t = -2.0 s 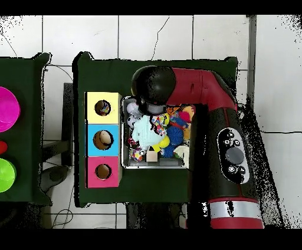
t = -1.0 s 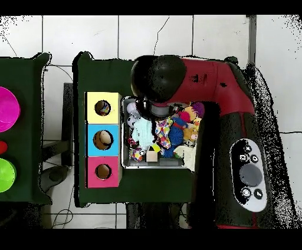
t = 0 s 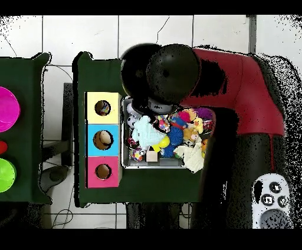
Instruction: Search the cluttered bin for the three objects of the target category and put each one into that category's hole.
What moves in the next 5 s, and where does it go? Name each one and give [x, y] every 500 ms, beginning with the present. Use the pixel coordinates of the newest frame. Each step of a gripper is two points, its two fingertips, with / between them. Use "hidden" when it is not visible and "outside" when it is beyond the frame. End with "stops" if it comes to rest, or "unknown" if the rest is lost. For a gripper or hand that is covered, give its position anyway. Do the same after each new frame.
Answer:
multicoloured dotted cloth: [162, 118] [161, 121] [160, 132] [162, 142] [158, 131] [154, 124] [154, 144] [156, 140] [157, 125] [157, 136] [156, 140]
green spiky ball: hidden hidden hidden [147, 126] hidden hidden [140, 139] hidden hidden [141, 127] [140, 122]
gripper: [161, 90]/[161, 90] [159, 92]/[159, 92] [158, 107]/[158, 107] [159, 116]/[159, 116] [157, 102]/[157, 102] [154, 86]/[154, 86] [151, 120]/[151, 120] [154, 118]/[154, 118] [156, 85]/[156, 85] [155, 107]/[155, 107] [156, 117]/[156, 117]

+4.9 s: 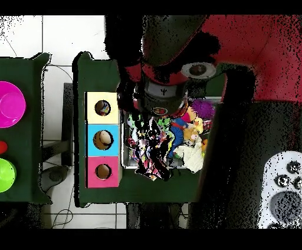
multicoloured dotted cloth: [155, 148] [161, 108] [162, 117] [162, 137] [162, 121] [164, 124] [168, 141] [165, 119] [164, 119] [167, 140] [169, 133]
green spiky ball: [140, 122] hidden hidden hidden hidden hidden hidden hidden [149, 120] hidden [145, 108]
gripper: [156, 118]/[156, 118] [160, 74]/[160, 74] [159, 89]/[159, 89] [159, 107]/[159, 107] [161, 71]/[161, 71] [160, 98]/[160, 98] [166, 117]/[166, 117] [167, 74]/[167, 74] [163, 91]/[163, 91] [165, 118]/[165, 118] [167, 108]/[167, 108]

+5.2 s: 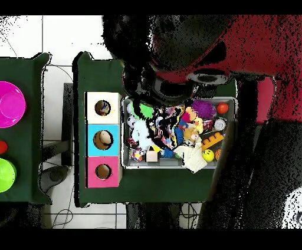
multicoloured dotted cloth: [169, 125] [154, 112] [146, 117] [184, 132] [211, 136] [191, 132] [168, 131] [201, 140] [240, 147] [224, 143] [188, 142]
green spiky ball: [145, 108] hidden hidden [166, 107] [200, 107] [182, 118] hidden [196, 107] [224, 131] [215, 116] hidden
gripper: [167, 93]/[167, 93] [150, 72]/[150, 72] [142, 85]/[142, 85] [190, 98]/[190, 98] [226, 106]/[226, 106] [190, 100]/[190, 100] [159, 97]/[159, 97] [201, 109]/[201, 109] [253, 124]/[253, 124] [233, 120]/[233, 120] [184, 110]/[184, 110]

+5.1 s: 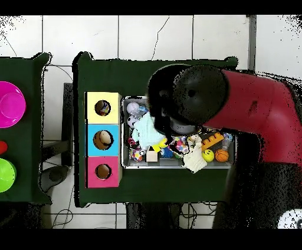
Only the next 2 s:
multicoloured dotted cloth: [181, 141] hidden [226, 167] [233, 150] [211, 129]
green spiky ball: hidden hidden [225, 124] [222, 118] [195, 112]
gripper: [181, 110]/[181, 110] [163, 127]/[163, 127] [227, 139]/[227, 139] [251, 131]/[251, 131] [218, 105]/[218, 105]

